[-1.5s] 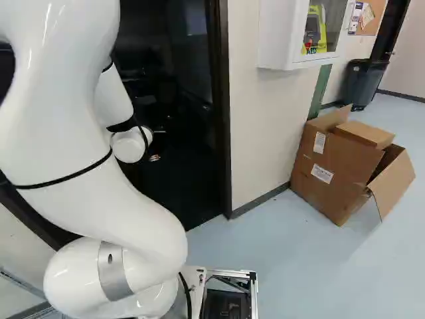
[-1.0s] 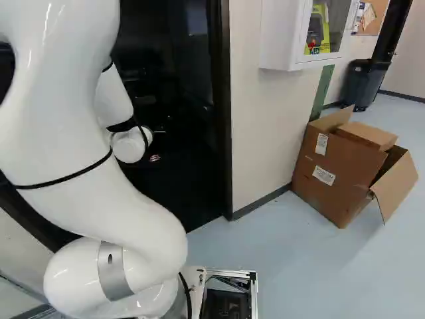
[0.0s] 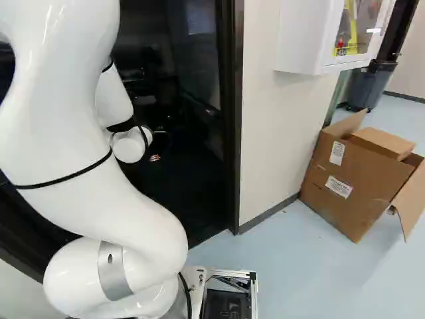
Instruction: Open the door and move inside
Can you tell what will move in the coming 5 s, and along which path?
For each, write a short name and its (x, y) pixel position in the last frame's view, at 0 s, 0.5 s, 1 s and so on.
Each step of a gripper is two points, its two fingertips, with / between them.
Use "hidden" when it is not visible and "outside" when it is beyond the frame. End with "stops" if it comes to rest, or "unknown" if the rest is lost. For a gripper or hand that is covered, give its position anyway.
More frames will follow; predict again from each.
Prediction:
dark brown door: (68, 125) (73, 129) (78, 133) stops
black robot gripper: (150, 108)/(171, 108) (150, 108)/(171, 108) (150, 108)/(171, 108) (150, 108)/(171, 108) (149, 108)/(170, 108) (146, 109)/(167, 109) (141, 109)/(162, 109) (137, 110)/(158, 110) (131, 110)/(152, 110) (125, 110)/(145, 110) (117, 110)/(137, 110)

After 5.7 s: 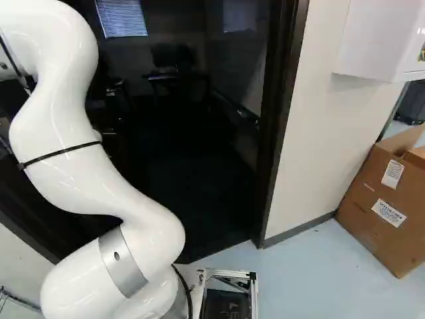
dark brown door: (65, 134) (57, 136) (54, 137) (52, 137) (49, 138) stops
black robot gripper: (104, 111)/(124, 110) (98, 112)/(118, 110) (93, 110)/(112, 109) (88, 109)/(107, 108) (83, 108)/(102, 106) (82, 108)/(101, 106) (91, 107)/(111, 105) (106, 106)/(126, 105) (120, 105)/(141, 104) (129, 104)/(151, 103) (135, 103)/(156, 103)

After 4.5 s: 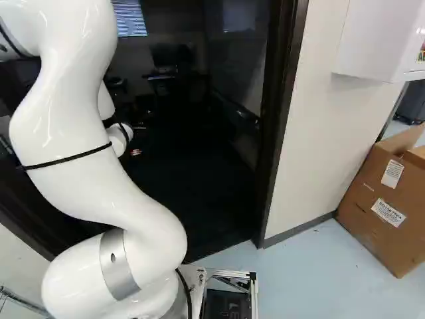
dark brown door: (46, 139) (46, 139) (46, 139) (46, 139) (46, 139) (46, 139) (46, 139) (46, 139) (50, 137) (60, 134) (76, 130)
black robot gripper: (129, 104)/(151, 103) (135, 103)/(156, 103) (140, 102)/(162, 102) (146, 102)/(168, 102) (151, 102)/(173, 102) (157, 102)/(180, 102) (165, 103)/(188, 103) (172, 104)/(196, 105) stops

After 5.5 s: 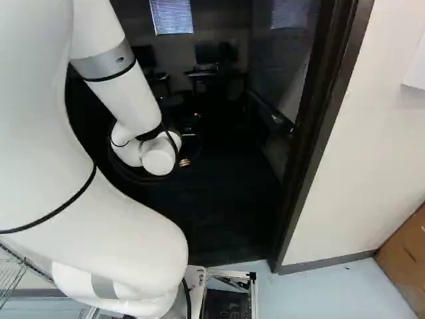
dark brown door: (83, 130) (81, 133) (80, 136) (72, 146) (69, 157) (64, 169) (55, 182) (48, 193) (38, 208) (31, 221) (25, 235)

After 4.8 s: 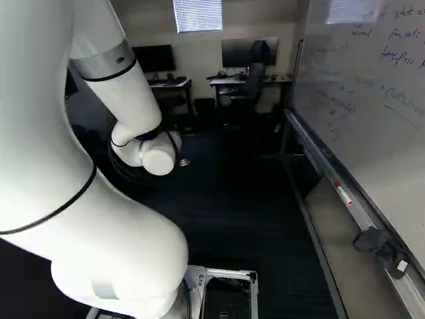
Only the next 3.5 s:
dark brown door: (27, 229) (23, 243) (19, 256) stops
black robot gripper: (175, 105)/(199, 106) (175, 105)/(199, 106) (175, 105)/(199, 106) (175, 105)/(199, 106) (175, 105)/(199, 106) (176, 107)/(201, 108) (181, 114)/(206, 116) (186, 125)/(212, 128)

